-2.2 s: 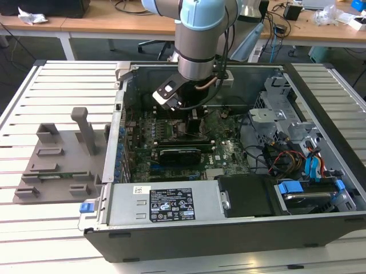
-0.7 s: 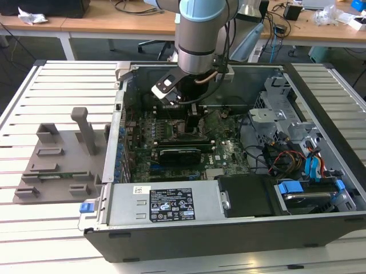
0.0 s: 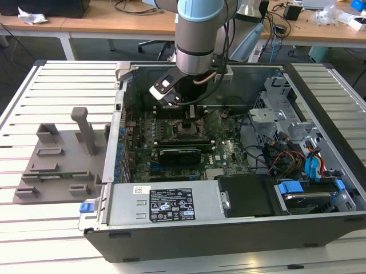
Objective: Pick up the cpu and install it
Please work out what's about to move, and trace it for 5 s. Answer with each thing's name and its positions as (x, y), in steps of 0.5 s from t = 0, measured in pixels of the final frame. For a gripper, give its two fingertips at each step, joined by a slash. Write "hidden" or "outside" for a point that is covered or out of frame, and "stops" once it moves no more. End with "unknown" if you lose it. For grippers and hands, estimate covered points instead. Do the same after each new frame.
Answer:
gripper: (186, 128)/(186, 127) (186, 130)/(186, 130) (187, 131)/(187, 131) (187, 130)/(187, 129) (188, 128)/(187, 127) (188, 123)/(188, 123) (188, 120)/(188, 120) (189, 118)/(188, 118) (189, 116)/(189, 116) (189, 114)/(189, 114) (189, 112)/(189, 112)

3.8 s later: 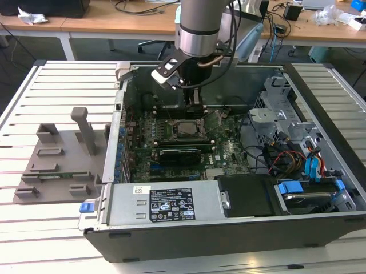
gripper: (189, 117)/(189, 117) (189, 115)/(189, 114) (189, 113)/(189, 113) (189, 111)/(189, 111) (190, 109)/(189, 109) (190, 107)/(190, 107) (190, 104)/(190, 104) (190, 104)/(190, 104) (190, 104)/(190, 104) (190, 104)/(190, 104) (195, 104)/(195, 104)

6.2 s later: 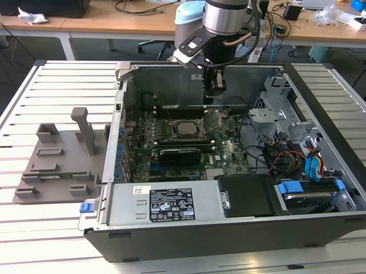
gripper: (207, 104)/(207, 104) (211, 104)/(211, 104) (214, 104)/(214, 104) (218, 104)/(218, 104) (222, 104)/(221, 104) (224, 104)/(224, 104) (227, 104)/(227, 104) (227, 106)/(227, 105) (228, 109)/(228, 109) (228, 111)/(228, 111) (228, 114)/(228, 114)

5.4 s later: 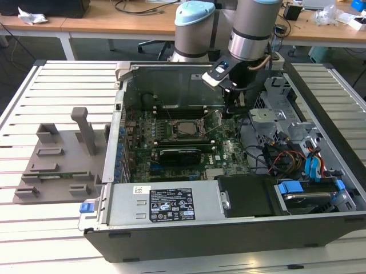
gripper: (227, 118)/(227, 118) (226, 120)/(226, 119) (226, 120)/(226, 119) (225, 120)/(225, 119) (222, 120)/(222, 120) (221, 120)/(221, 120) (219, 120)/(219, 120) (218, 120)/(218, 120) (216, 120)/(216, 120) stops

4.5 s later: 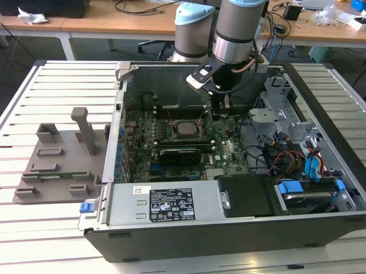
metal CPU socket retention frame: (206, 119) (206, 119) (205, 119) (205, 119) (205, 119) (204, 119) (203, 119) (202, 119) (192, 125) (188, 128) (188, 128)
gripper: (214, 120)/(214, 120) (213, 120)/(213, 120) (212, 120)/(212, 120) (212, 120)/(212, 120) (211, 120)/(211, 120) (210, 120)/(210, 120) (207, 120)/(207, 120) (206, 120)/(206, 120) (205, 120)/(205, 120) stops

